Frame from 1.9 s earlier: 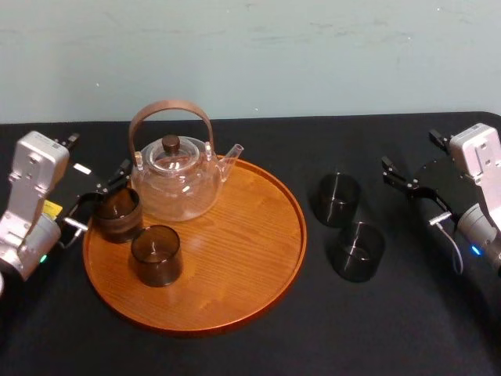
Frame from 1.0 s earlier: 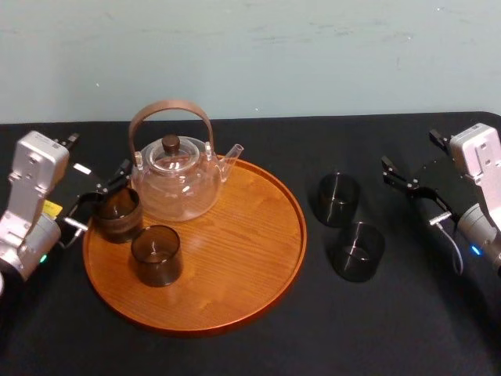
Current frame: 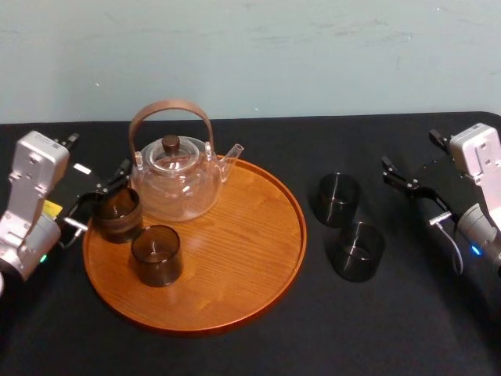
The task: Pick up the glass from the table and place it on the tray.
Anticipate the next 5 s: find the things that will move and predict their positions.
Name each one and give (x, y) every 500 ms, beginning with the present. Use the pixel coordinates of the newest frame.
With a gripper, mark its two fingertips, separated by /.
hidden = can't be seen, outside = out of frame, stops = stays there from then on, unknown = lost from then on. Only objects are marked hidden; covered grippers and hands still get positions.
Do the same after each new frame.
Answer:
robot's right gripper: (386, 152)/(431, 129) (389, 164)/(434, 139) (388, 199)/(433, 171) (368, 236)/(409, 204) (362, 251)/(401, 219) (359, 262)/(397, 231) (356, 264)/(393, 234) (347, 258)/(383, 229) (336, 252)/(372, 225) stops

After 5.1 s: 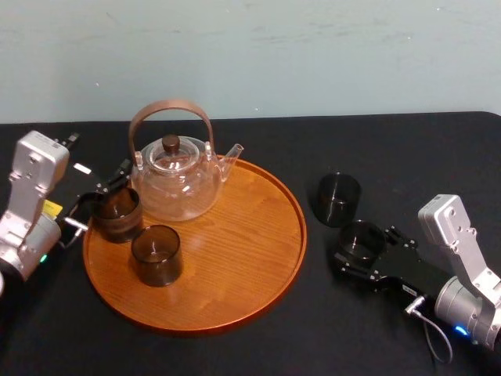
smoky glass cup: (360, 249) (336, 250) (312, 251) (288, 252) (260, 246) (237, 250) (234, 258) (233, 262) stops
robot's right gripper: (337, 250)/(369, 225) (337, 250)/(370, 225) (317, 248)/(349, 218) (265, 260)/(296, 224) (236, 255)/(266, 218) (214, 258)/(244, 222) (212, 266)/(241, 231) (211, 272)/(239, 237) (210, 273)/(241, 234) (223, 244)/(257, 204) (275, 230)/(311, 193)

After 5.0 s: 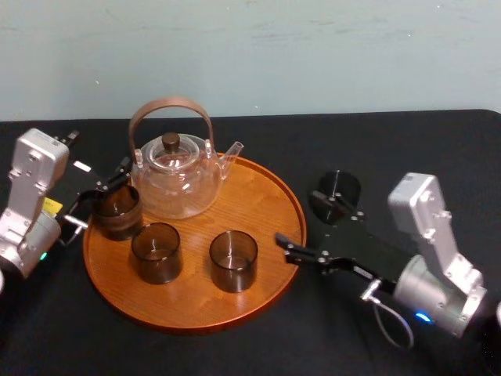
smoky glass cup: (338, 199) (338, 199) (338, 199) (338, 199) (337, 199) (336, 198) (334, 198) (334, 198) (334, 196) (329, 194) (311, 191)
robot's right gripper: (275, 230)/(311, 193) (339, 229)/(378, 200) (358, 206)/(398, 186) (332, 204)/(370, 183) (321, 202)/(358, 180) (322, 198)/(359, 177) (316, 194)/(353, 175) (310, 196)/(346, 177) stops

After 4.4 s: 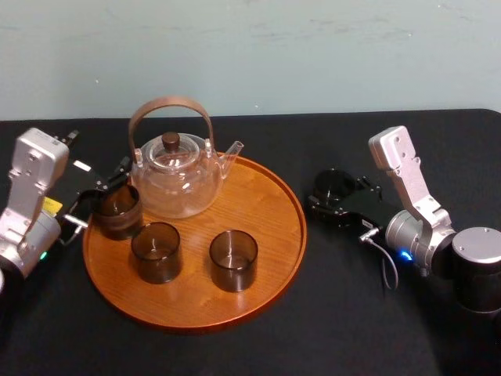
smoky glass cup: (333, 195) (315, 192) (296, 188) (280, 187) (270, 193) (261, 200) (257, 204) stops
robot's right gripper: (312, 196)/(345, 178) (312, 195)/(345, 178) (297, 181)/(331, 163) (251, 193)/(282, 170) (237, 200)/(269, 177) (237, 201)/(269, 177) (238, 190)/(273, 164) (268, 173)/(305, 146) (340, 163)/(380, 144) (352, 170)/(392, 151) (351, 169)/(391, 150)

